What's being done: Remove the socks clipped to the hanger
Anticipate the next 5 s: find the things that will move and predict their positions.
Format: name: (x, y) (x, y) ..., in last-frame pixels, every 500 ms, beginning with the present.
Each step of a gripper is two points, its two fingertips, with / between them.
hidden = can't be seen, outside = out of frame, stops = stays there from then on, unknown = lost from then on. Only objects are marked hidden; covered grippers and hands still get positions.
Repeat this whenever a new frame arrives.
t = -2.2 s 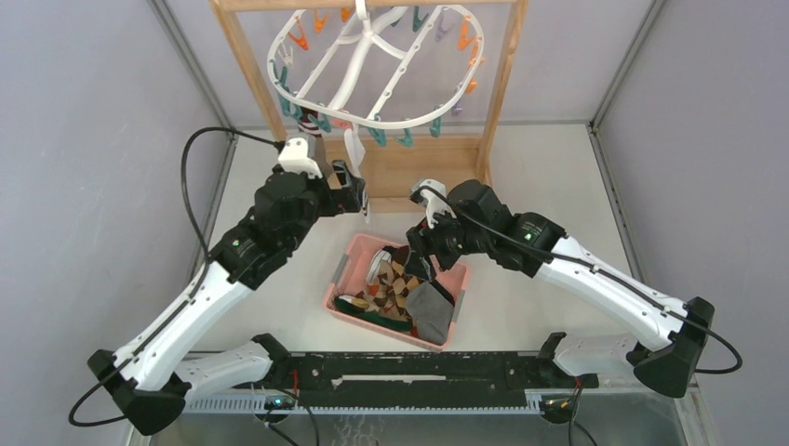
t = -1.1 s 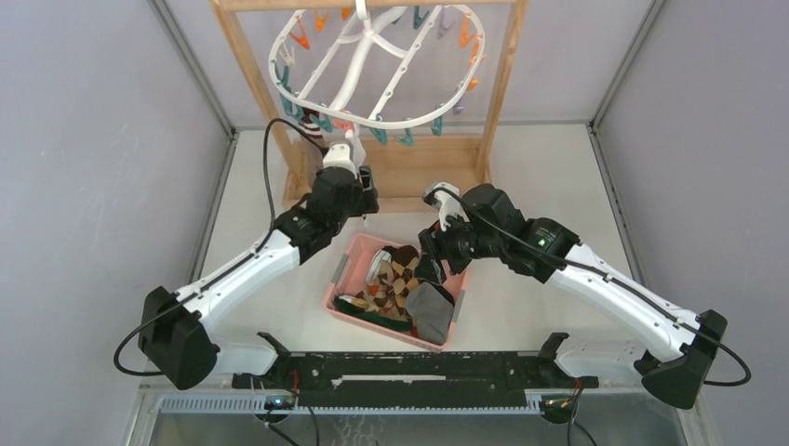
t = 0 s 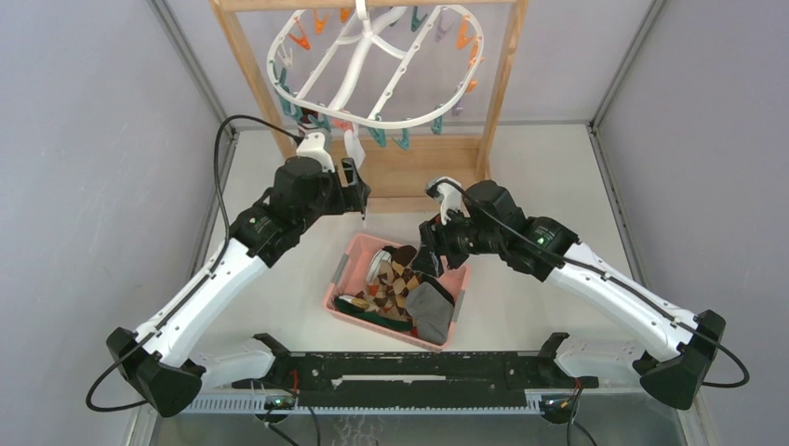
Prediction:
white sock with black stripes: (357, 174) (359, 176) (360, 175) (354, 175) (357, 193) (361, 194) (368, 196) (385, 191) (393, 193) (394, 202) (393, 209)
brown sock with maroon striped cuff: (316, 153) (316, 153) (314, 149) (313, 140) (327, 153) (323, 155) (329, 157) (335, 165) (347, 161) (357, 174) (345, 170)
white oval clip hanger: (375, 65) (375, 65) (374, 64) (382, 63) (407, 68) (402, 67) (394, 66) stops
robot's left gripper: (338, 190)/(368, 189) (346, 190)/(380, 186) (367, 186)/(367, 186) (353, 165)/(353, 165) (363, 196)/(363, 196) (369, 193)/(369, 193) (374, 192)/(374, 192) (368, 199)/(377, 196) (361, 190)/(376, 185) (349, 167)/(377, 156) (358, 159)/(387, 149)
robot's right gripper: (412, 265)/(428, 251) (417, 271)/(441, 252) (425, 279)/(448, 261) (414, 266)/(436, 250) (377, 239)/(398, 222) (357, 235)/(376, 218) (359, 235)/(369, 225) (369, 234)/(369, 234) (379, 241)/(379, 241) (383, 251)/(383, 251) (379, 259)/(379, 259)

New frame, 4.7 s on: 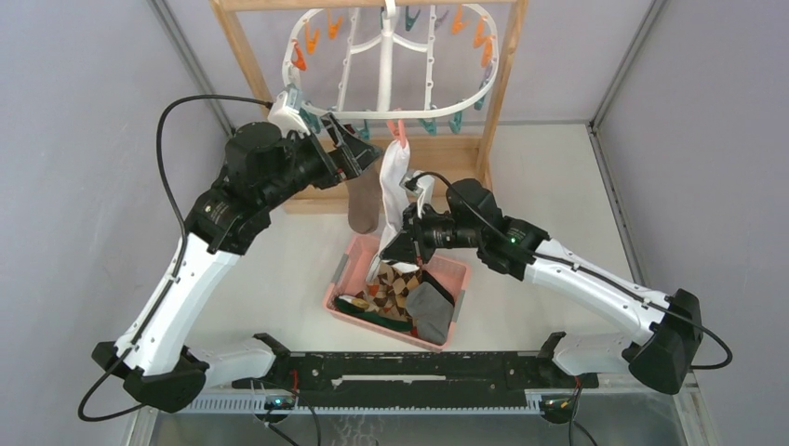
white sock with black stripes: (394, 206) (392, 212) (387, 216) (387, 217) (388, 217) (387, 217) (388, 224) (395, 256) (399, 278) (404, 293) (407, 297)
brown sock with maroon striped cuff: (361, 181) (333, 162) (351, 167) (332, 158) (339, 164) stops
robot's left gripper: (352, 162)/(380, 151) (362, 160)/(392, 149) (369, 137)/(398, 128) (368, 136)/(395, 128) (370, 132)/(395, 126) (369, 137)/(391, 131) (376, 130)/(386, 128) (379, 129)/(384, 127) (374, 133)/(387, 129) (364, 143)/(390, 138) (356, 158)/(388, 152)
robot's right gripper: (382, 254)/(382, 254) (378, 262)/(378, 262) (378, 270)/(378, 270) (379, 271)/(379, 271) (379, 271)/(379, 271) (381, 273)/(381, 273) (382, 274)/(382, 274) (384, 279)/(384, 279) (395, 294)/(395, 294) (403, 314)/(414, 304) (415, 310)/(430, 297)

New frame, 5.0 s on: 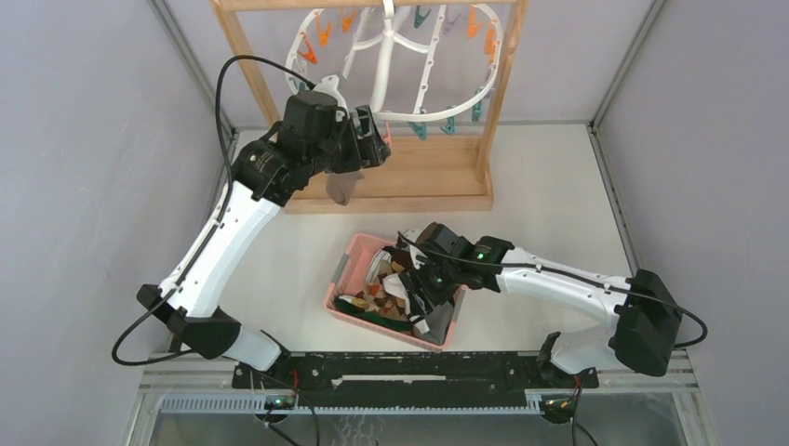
white sock with black stripes: (407, 297) (413, 297) (418, 296) stops
brown sock with maroon striped cuff: (341, 163) (342, 163) (343, 163) (344, 164) (342, 163) (339, 162) (334, 161) (332, 159) (330, 157) stops
robot's left gripper: (357, 157)/(388, 151) (342, 168)/(380, 162) (325, 190)/(362, 183) (326, 195)/(362, 191) (333, 191)/(368, 187) (335, 195)/(369, 193) (346, 189)/(346, 189) (337, 191)/(342, 190) (318, 195)/(352, 190) (322, 197)/(355, 190) (325, 180)/(353, 172)
robot's right gripper: (413, 312)/(428, 298) (425, 295)/(443, 283) (419, 287)/(438, 272) (419, 289)/(438, 273) (421, 292)/(440, 277) (423, 294)/(441, 279) (423, 295)/(441, 280) (422, 296)/(439, 282) (424, 302)/(442, 288) (433, 313)/(451, 299) (435, 314)/(453, 301)

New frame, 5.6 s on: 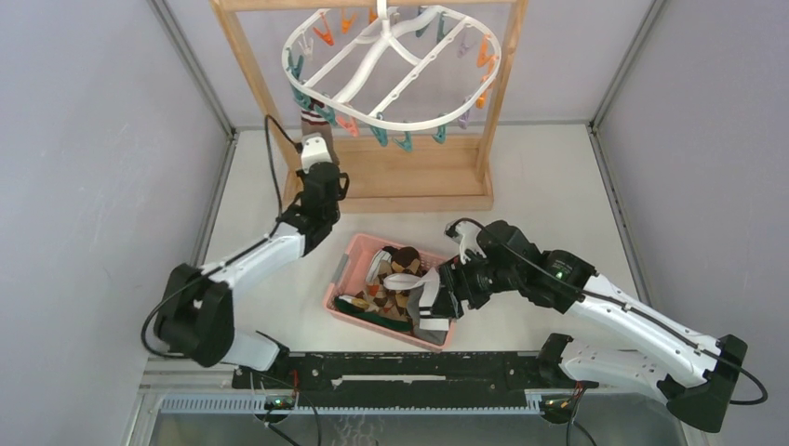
brown sock with maroon striped cuff: (320, 150) (315, 154) (313, 166) (322, 173) (342, 180) (368, 178) (399, 169) (429, 160) (447, 156) (446, 169) (436, 197)
robot's left gripper: (324, 173)/(324, 173) (306, 180)/(306, 180) (311, 198)/(311, 198) (327, 204)/(327, 204) (350, 211)/(350, 211) (395, 215)/(395, 215) (464, 184)/(464, 184) (496, 170)/(496, 170) (511, 173)/(511, 173) (484, 198)/(484, 198) (457, 225)/(457, 225)
robot's right gripper: (432, 311)/(451, 298) (417, 292)/(436, 281) (401, 260)/(419, 249) (388, 249)/(402, 236) (368, 230)/(381, 214) (405, 207)/(421, 194) (462, 181)/(483, 174) (483, 182)/(505, 177) (494, 186)/(517, 183) (492, 184)/(513, 181) (478, 179)/(498, 176)

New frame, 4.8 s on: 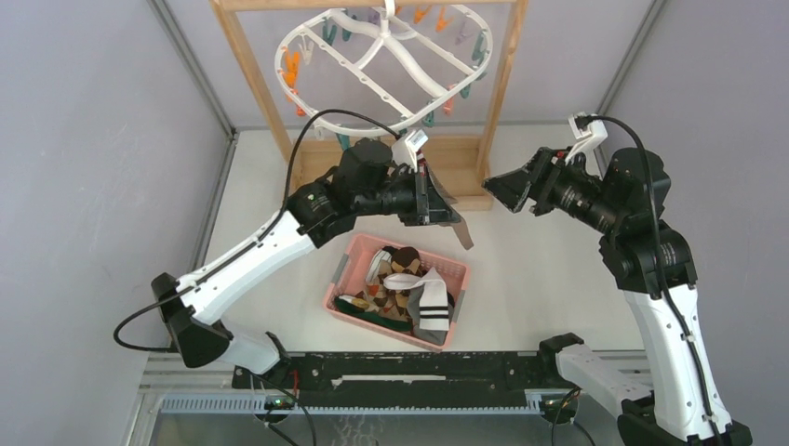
brown sock with maroon striped cuff: (438, 193) (428, 204) (412, 207) (398, 210) (395, 213) (386, 206) (382, 201) (378, 195) stops
robot's left gripper: (459, 219)/(459, 219) (447, 232)/(447, 232) (425, 231)/(425, 231) (418, 244)/(418, 244) (405, 250)/(405, 250) (393, 231)/(393, 231) (383, 217)/(383, 217) stops
robot's right gripper: (485, 181)/(505, 178) (460, 172)/(479, 167) (440, 172)/(460, 167) (421, 161)/(438, 151) (401, 156)/(413, 145) (388, 158)/(401, 145) (381, 159)/(396, 145) (374, 153)/(389, 138) (364, 148)/(378, 131) (360, 147)/(375, 130) (392, 113)/(411, 102)

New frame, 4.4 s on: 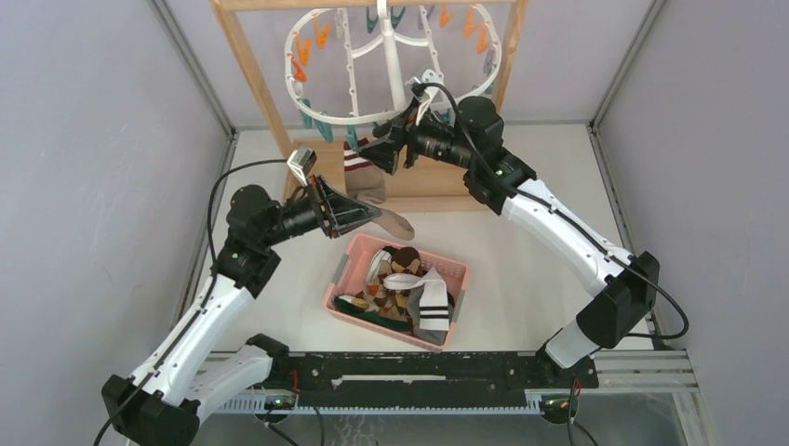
brown sock with maroon striped cuff: (371, 192) (373, 194) (384, 191) (394, 186) (396, 186) (392, 187) (390, 190) (386, 189) (386, 189) (382, 200) (379, 207)
white oval clip hanger: (393, 62) (377, 60) (368, 65) (377, 68) (385, 67) stops
robot's left gripper: (380, 211)/(380, 211) (379, 213)/(379, 213) (382, 206)/(382, 206) (386, 202)/(386, 202) (389, 203)/(389, 203) (396, 208)/(396, 208) (399, 211)/(399, 211) (401, 212)/(401, 212) (403, 213)/(403, 213) (389, 221)/(389, 221) (383, 230)/(383, 230)
robot's right gripper: (359, 149)/(373, 132) (390, 115)/(409, 104) (423, 85)/(444, 78) (431, 77)/(452, 71) (440, 73)/(461, 63) (441, 93)/(461, 80) (420, 128)/(436, 111) (416, 138)/(431, 121) (416, 141)/(431, 124) (401, 154)/(414, 135) (371, 168)/(384, 148)

